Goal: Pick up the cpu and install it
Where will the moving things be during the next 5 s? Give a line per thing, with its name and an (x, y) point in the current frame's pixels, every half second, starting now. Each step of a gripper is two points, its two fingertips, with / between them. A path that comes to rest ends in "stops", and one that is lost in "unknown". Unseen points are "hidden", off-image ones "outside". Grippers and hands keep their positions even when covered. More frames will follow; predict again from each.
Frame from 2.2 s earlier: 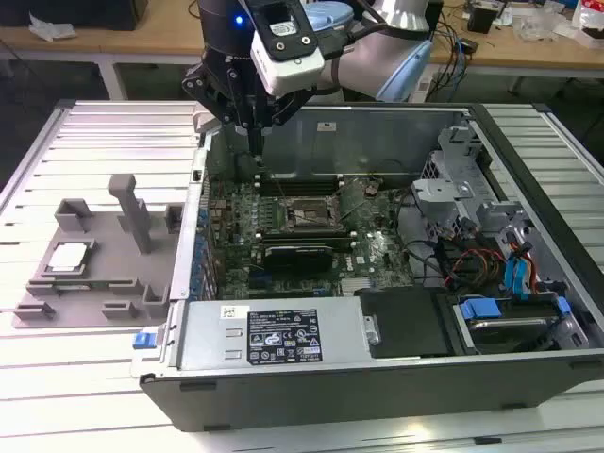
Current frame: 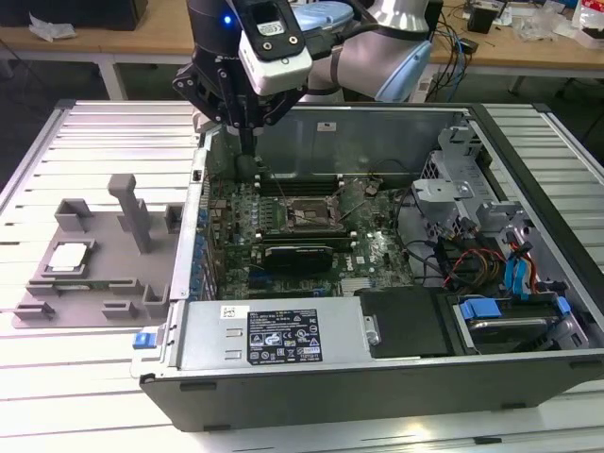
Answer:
gripper: (250, 156)/(250, 156) (246, 156)/(246, 156) (242, 156)/(242, 156) (238, 156)/(237, 156) (232, 156)/(232, 156) (224, 156)/(224, 156) (219, 157)/(218, 157) (213, 157)/(213, 157) (205, 157)/(204, 157) (191, 157)/(190, 157) (181, 157)/(180, 157)

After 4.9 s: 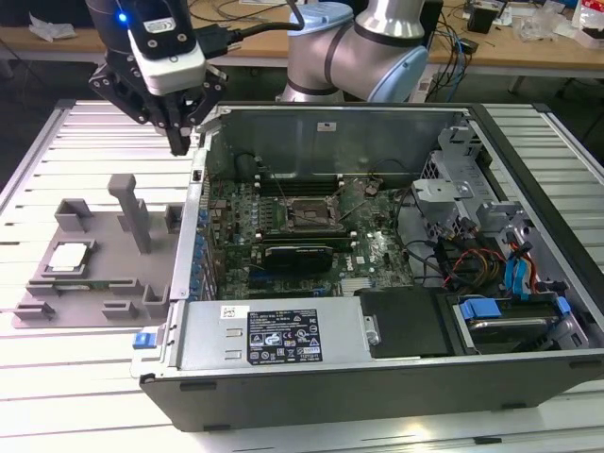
gripper: (183, 157)/(183, 157) (174, 157)/(174, 157) (168, 157)/(167, 157) (153, 158)/(153, 158) (144, 158)/(143, 158) (132, 158)/(131, 158) (122, 158)/(121, 158) (106, 158)/(105, 158) (93, 159)/(93, 159) (80, 159)/(79, 159) (69, 161)/(68, 161)

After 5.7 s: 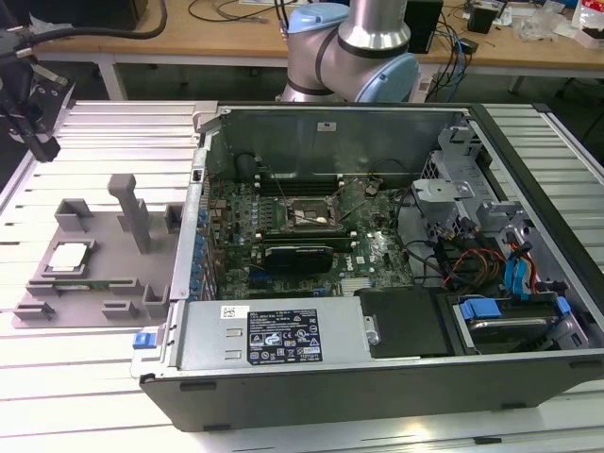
gripper: (57, 165)/(56, 165) (56, 167)/(55, 167) (55, 170)/(55, 170) (56, 173)/(55, 173) (57, 179)/(56, 179) (52, 185)/(52, 185) (50, 189)/(50, 189) (50, 193)/(49, 193) stops

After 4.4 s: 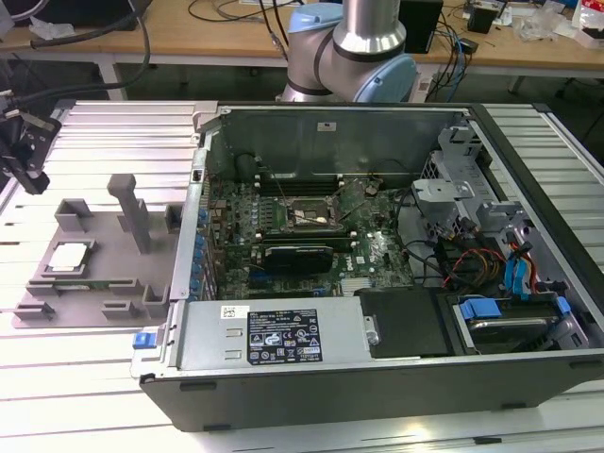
gripper: (48, 195)/(47, 195) (48, 195)/(47, 195) (47, 195)/(47, 195) (46, 199)/(45, 199) (46, 207)/(46, 207) (47, 213)/(47, 213) (50, 219)/(50, 219) (52, 222)/(51, 222) (57, 223)/(46, 222) stops

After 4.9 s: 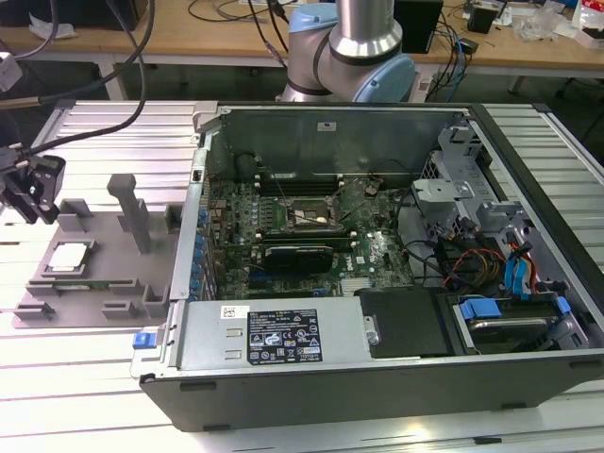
gripper: (60, 225)/(45, 224) (65, 232)/(50, 232) (69, 239)/(55, 238) (70, 239)/(55, 239) (77, 239)/(46, 238) (83, 239)/(41, 238) (85, 244)/(44, 243) (87, 247)/(46, 247) (88, 249)/(48, 249) (90, 254)/(50, 253) (91, 258)/(51, 257)

